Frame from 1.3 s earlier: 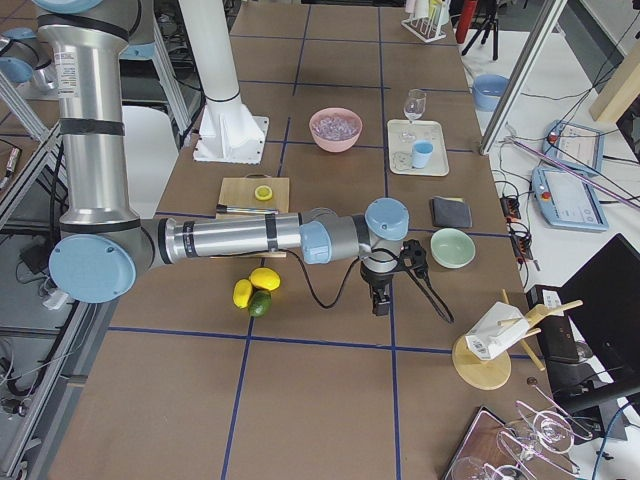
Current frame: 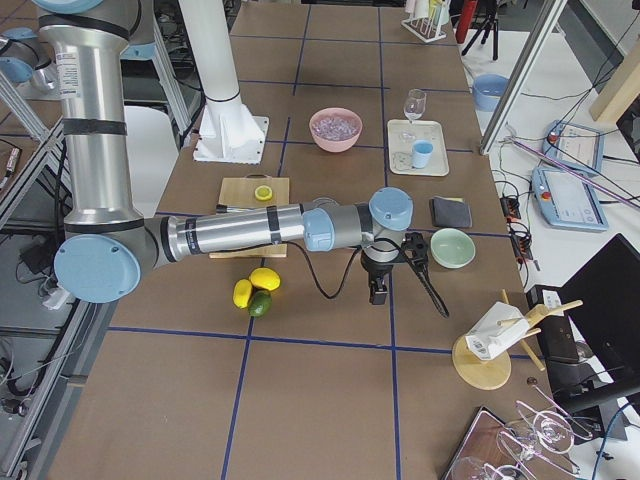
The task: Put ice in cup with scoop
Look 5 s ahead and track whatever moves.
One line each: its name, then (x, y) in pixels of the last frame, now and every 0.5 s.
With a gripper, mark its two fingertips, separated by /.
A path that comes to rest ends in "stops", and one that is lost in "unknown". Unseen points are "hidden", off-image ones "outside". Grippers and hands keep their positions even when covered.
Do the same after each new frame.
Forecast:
robot's left gripper: outside/(365, 2) outside/(367, 2) outside/(370, 2) outside/(374, 2) (376, 35)/(364, 38) (373, 46)/(361, 50) (370, 50)/(358, 53) (362, 75)/(348, 76) (355, 89)/(341, 90) (352, 99)/(334, 101) (346, 109)/(326, 109)
robot's right gripper: (368, 269)/(373, 300) (367, 263)/(374, 293) (367, 249)/(375, 278) (370, 240)/(375, 269) (365, 230)/(371, 257) (360, 215)/(365, 242) (352, 200)/(356, 226) (340, 191)/(340, 215) (333, 185)/(331, 208) (328, 185)/(326, 208) (323, 186)/(322, 210)

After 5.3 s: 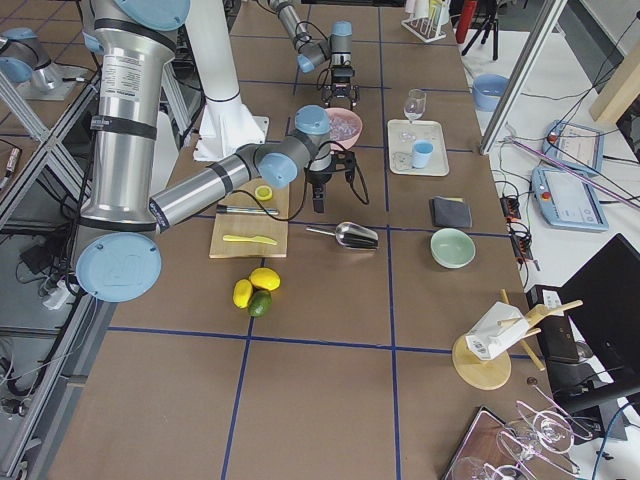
metal scoop: (351, 236) (351, 236) (351, 236) (351, 236) (351, 236) (351, 236) (353, 212) (354, 182) (350, 151) (346, 120) (343, 115)
robot's right gripper: (321, 188)/(320, 211) (320, 191)/(319, 214) (320, 206)/(317, 227) (322, 216)/(318, 237) (324, 223)/(320, 243) (321, 233)/(320, 241) (320, 215)/(320, 220) (322, 188)/(324, 194) (322, 153)/(324, 158) (322, 126)/(326, 129) (325, 123)/(330, 125)

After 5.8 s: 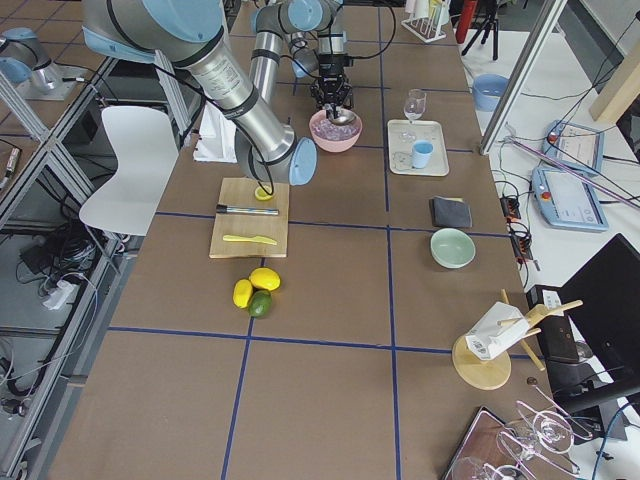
metal scoop: (340, 116) (337, 118) (335, 121) (333, 124) (333, 127) (332, 129) (331, 132) (330, 134) stops
robot's right gripper: (329, 119)/(335, 119) (328, 114)/(334, 114) (328, 116)/(334, 116) (327, 119)/(333, 118) (328, 123)/(334, 123) (328, 130)/(334, 129) (328, 141)/(333, 141) (327, 146)/(333, 146) (327, 153)/(333, 152) stops

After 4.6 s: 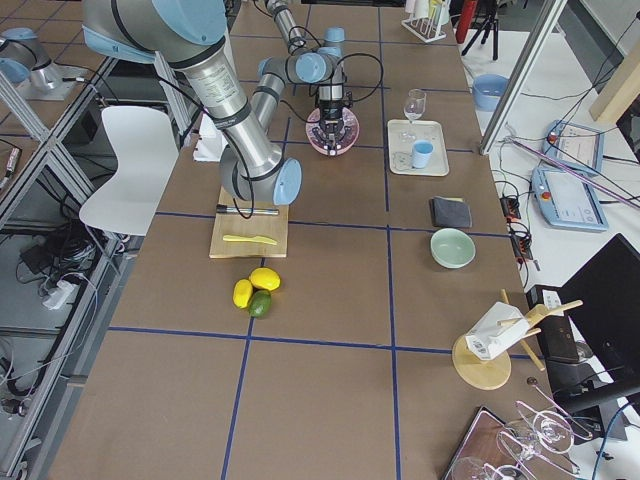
metal scoop: (331, 137) (331, 137) (332, 138) (332, 137) (333, 136) (333, 134) (334, 131) (338, 128) (344, 125) (359, 122) (374, 125)
robot's left gripper: (344, 121)/(323, 121) (344, 120)/(323, 120) (344, 120)/(323, 120) (345, 120)/(324, 120) (345, 119)/(324, 119) (346, 118)/(325, 118) (345, 117)/(324, 118) (345, 117)/(324, 117) (346, 116)/(325, 117) (347, 115)/(326, 116) (352, 103)/(331, 105)
robot's right gripper: (329, 157)/(335, 156) (329, 157)/(334, 157) (329, 158)/(335, 158) (329, 156)/(335, 156) (330, 153)/(336, 153) (330, 153)/(336, 153) (329, 151)/(335, 151) (331, 149)/(336, 149) (335, 146)/(340, 147) (345, 145)/(351, 147) (353, 146)/(358, 148)

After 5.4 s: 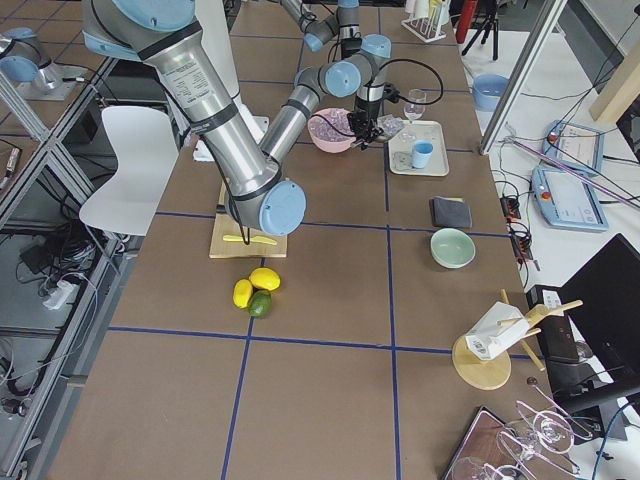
metal scoop: (386, 129) (393, 132) (399, 136) (406, 139) (406, 139) (407, 138) (406, 138) (405, 137) (399, 158) (387, 200) (376, 221)
robot's left gripper: (362, 88)/(341, 90) (364, 79)/(344, 82) (364, 78)/(343, 81) (363, 79)/(343, 81) (363, 78)/(343, 81) (363, 78)/(343, 81) (363, 78)/(343, 81) (363, 78)/(343, 81) (368, 74)/(348, 78) (377, 62)/(357, 67) (375, 49)/(356, 54)
robot's right gripper: (358, 146)/(362, 149) (369, 145)/(373, 148) (375, 149)/(378, 152) (377, 147)/(380, 150) (380, 142)/(383, 145) (383, 138)/(387, 141) (384, 135)/(388, 138) (383, 134)/(387, 137) (375, 160)/(378, 163) (357, 199)/(358, 204) (333, 232)/(332, 237)

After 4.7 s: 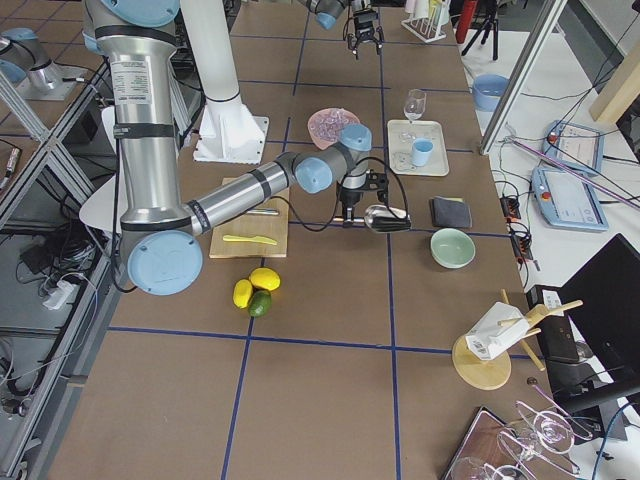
metal scoop: (381, 219) (372, 224) (363, 228) (354, 233) (354, 233) (354, 233) (354, 233) hidden hidden hidden hidden
robot's left gripper: (376, 57)/(356, 61) (374, 45)/(356, 51) (375, 41)/(358, 47) (377, 25)/(363, 32) outside outside outside outside stops
robot's right gripper: (346, 221)/(346, 226) (324, 232)/(324, 237) (321, 229)/(321, 240) (339, 214)/(335, 237) (363, 229)/(358, 255) (368, 244)/(364, 272) (363, 250)/(360, 279) (356, 252)/(355, 282) (357, 258)/(355, 288) (358, 274)/(356, 307) (358, 285)/(356, 317)

